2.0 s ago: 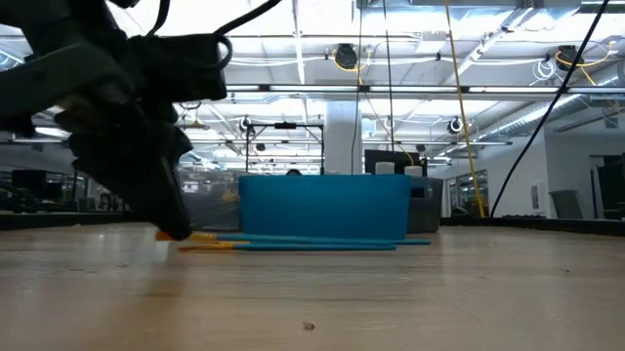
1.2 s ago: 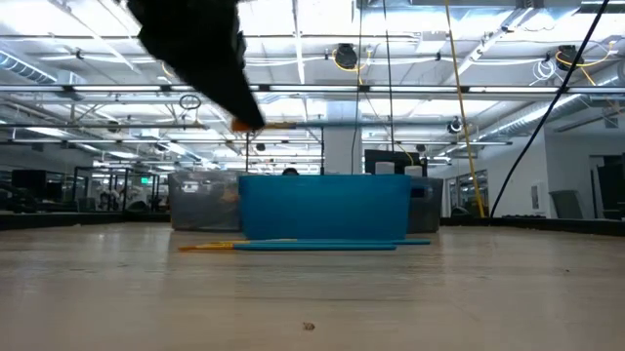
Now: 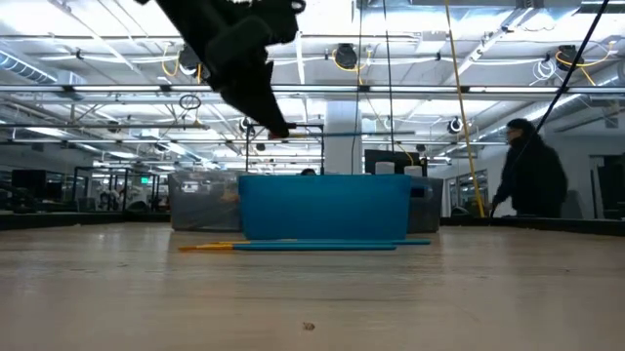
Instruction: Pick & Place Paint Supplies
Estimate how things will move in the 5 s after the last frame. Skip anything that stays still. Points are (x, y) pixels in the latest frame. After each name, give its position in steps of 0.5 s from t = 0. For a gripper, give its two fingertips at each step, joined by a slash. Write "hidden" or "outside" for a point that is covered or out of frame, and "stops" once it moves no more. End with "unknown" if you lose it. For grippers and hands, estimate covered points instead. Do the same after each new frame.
wide blue paintbrush: (342, 135) (334, 156) (326, 163) (322, 167) (322, 167) (322, 167) (322, 167) (322, 169) (321, 170) hidden hidden
robot's left gripper: (287, 135)/(287, 135) (280, 162)/(280, 162) (278, 163)/(278, 163) (271, 168)/(271, 168) (271, 167)/(271, 167) (272, 167)/(272, 167) (272, 167)/(272, 167) (272, 168)/(272, 168) (272, 168)/(272, 168) (274, 166)/(277, 165) (294, 122)/(298, 112)

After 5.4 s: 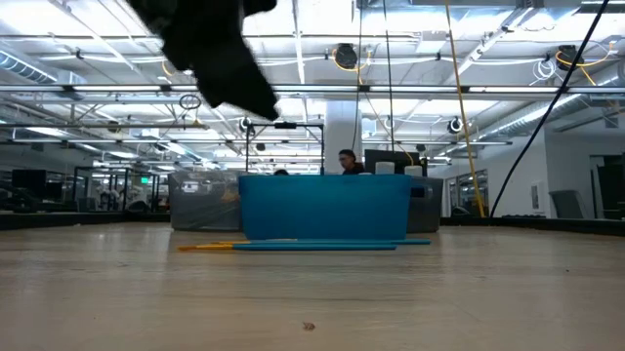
blue paintbrush: (288, 248) (288, 248) (288, 248) (288, 248) (266, 247) (298, 189) (344, 118) (365, 93) (343, 132) (325, 149) (325, 154)
robot's left gripper: (278, 117)/(276, 103) (205, 220)/(199, 220) (201, 268)/(192, 274) (179, 280)/(179, 280) (182, 262)/(182, 262) (210, 192)/(210, 192) (274, 107)/(274, 107) (300, 106)/(300, 106) (294, 132)/(294, 132) (283, 147)/(283, 147) (280, 160)/(280, 160)

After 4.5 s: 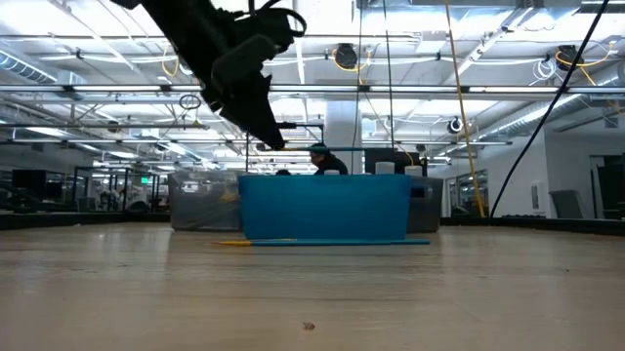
blue paintbrush: (325, 149) (325, 154) (325, 160) (325, 162) (325, 163) (325, 164) (325, 165) (325, 166) hidden hidden hidden
robot's left gripper: (283, 147)/(283, 147) (280, 160)/(280, 160) (280, 160)/(281, 160) (280, 160)/(281, 160) (280, 160)/(281, 160) (280, 160)/(281, 160) (280, 160)/(280, 160) (280, 160)/(280, 160) (279, 161)/(283, 160) (286, 113)/(289, 104) (274, 177)/(276, 172)

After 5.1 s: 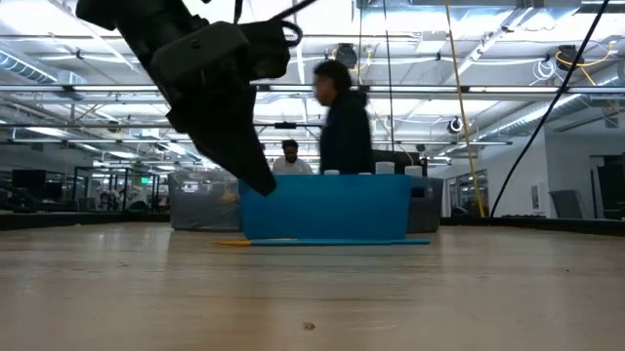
blue paintbrush: (306, 244) (306, 244) (306, 244) (307, 244) (314, 246) (322, 247) (327, 247) (329, 219) (331, 190) (335, 149) (339, 102)
robot's left gripper: (272, 190)/(274, 187) (239, 223)/(243, 226) (235, 262)/(234, 270) (228, 270)/(225, 274) (224, 273)/(224, 274) (225, 273)/(225, 273) (239, 261)/(239, 261) (254, 249)/(254, 249) (267, 205)/(267, 205) (280, 155)/(280, 155) (290, 105)/(290, 105)

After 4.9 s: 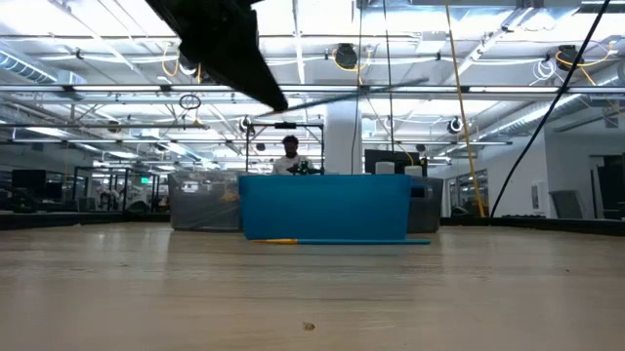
blue paintbrush: (341, 98) (333, 115) (333, 135) (331, 156) (328, 164) (327, 162) hidden hidden hidden hidden hidden
robot's left gripper: (287, 109)/(287, 108) (295, 120)/(295, 120) (296, 130)/(296, 129) (292, 162)/(292, 162) (287, 165)/(288, 165) (286, 164)/(289, 164) (292, 159)/(301, 153) (310, 134)/(312, 117) (289, 232)/(288, 239) (287, 231)/(288, 239) (268, 242)/(272, 248)

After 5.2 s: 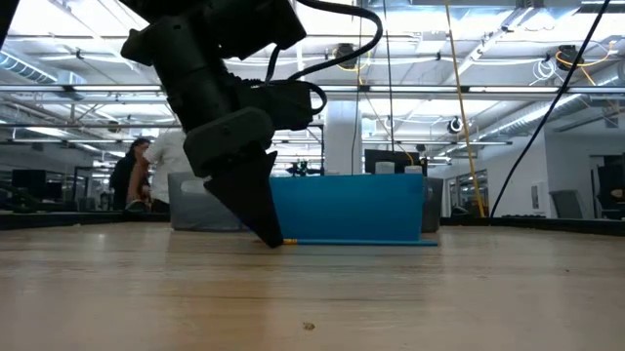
blue paintbrush: (344, 243) (345, 244) (342, 217) (339, 190) (345, 145) (357, 110) (357, 124) (351, 136) hidden hidden hidden
robot's left gripper: (263, 248)/(265, 253) (260, 253)/(261, 254) (256, 256)/(256, 256) (262, 226)/(262, 226) (282, 147)/(282, 147) (298, 124)/(298, 124) (303, 137)/(303, 137) (303, 140)/(303, 140) (293, 163)/(293, 163) (294, 171)/(294, 171) (292, 168)/(295, 166)

